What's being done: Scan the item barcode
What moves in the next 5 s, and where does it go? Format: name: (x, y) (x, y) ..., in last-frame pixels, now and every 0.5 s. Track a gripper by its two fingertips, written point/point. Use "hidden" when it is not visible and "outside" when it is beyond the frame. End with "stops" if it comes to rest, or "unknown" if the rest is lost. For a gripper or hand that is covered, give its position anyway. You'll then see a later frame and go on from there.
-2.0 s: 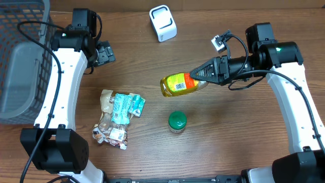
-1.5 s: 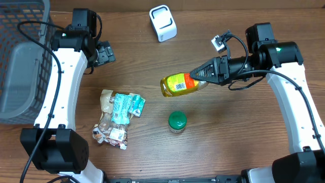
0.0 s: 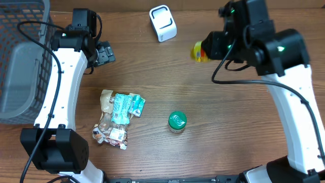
yellow dish soap bottle: (204, 51) hidden hidden (160, 8) (168, 7) (175, 7) (201, 21) (253, 59) (256, 85) (253, 91) (253, 94)
robot's right gripper: (206, 45)/(216, 45) (178, 30)/(186, 25) (156, 27)/(161, 20) (153, 16)/(156, 10) (161, 14)/(165, 9) (163, 17)/(167, 11) (208, 10)/(217, 7) (255, 52)/(263, 54) (258, 77)/(265, 80) (257, 81)/(264, 84) (253, 82)/(266, 89)

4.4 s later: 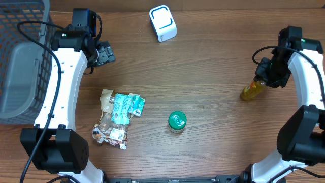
yellow dish soap bottle: (253, 90) (253, 93) (253, 95) (252, 95) (242, 95) (223, 94) (214, 92) (224, 93) stops
robot's right gripper: (257, 80)/(264, 84) (256, 83)/(264, 87) (249, 81)/(269, 91) (253, 74)/(274, 85) (216, 79)/(238, 84) (183, 93)/(207, 96) (173, 99)/(199, 101) (166, 121)/(191, 121) (161, 123)/(186, 124) (156, 119)/(181, 119) (156, 119)/(181, 119)

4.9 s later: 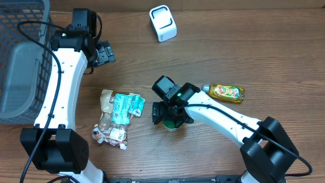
robot's right gripper: (156, 119)/(181, 119) (156, 119)/(181, 119) (157, 117)/(181, 117) (155, 105)/(179, 106) (155, 109)/(179, 109) (153, 115)/(176, 114) (154, 119)/(177, 118) (161, 127)/(180, 128) (166, 122)/(182, 123) (165, 116)/(188, 119) (164, 118)/(187, 121)

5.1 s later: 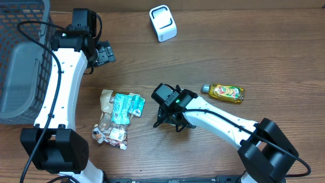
robot's right gripper: (165, 118)/(187, 121) (167, 114)/(185, 116) (168, 115)/(185, 116) (169, 116)/(187, 118) (165, 116)/(189, 117) (168, 117)/(187, 117) (166, 116)/(186, 116) (167, 116)/(184, 116) stops

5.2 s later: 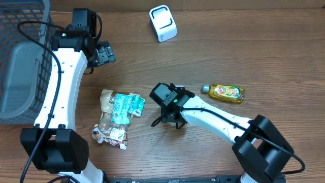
small jar with green lid: (173, 115) (173, 115) (173, 115) (173, 115) (174, 115) (177, 115) (171, 118) (165, 122) (164, 121) (177, 106) (184, 96)
robot's right gripper: (168, 116)/(182, 115) (167, 116)/(184, 115) (169, 115)/(181, 115) (169, 115)/(182, 115) (171, 116)/(184, 116) (170, 113)/(183, 115) (161, 118)/(173, 124) (158, 119)/(169, 126) (157, 119)/(168, 126) (173, 114)/(186, 117) (178, 73)/(192, 74)

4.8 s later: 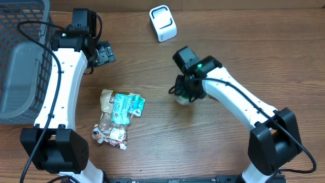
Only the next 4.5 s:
small jar with green lid: (184, 96) hidden (160, 4) (165, 3) (163, 4) (164, 2) (179, 6) (219, 47) (244, 72) (249, 80)
robot's right gripper: (180, 92)/(193, 93) (166, 42)/(181, 41) (155, 11)/(169, 9) (161, 2)/(173, 2) (158, 6)/(169, 7) (159, 2)/(169, 2) outside (219, 51)/(232, 55) (240, 65)/(252, 70) (246, 76)/(258, 82)

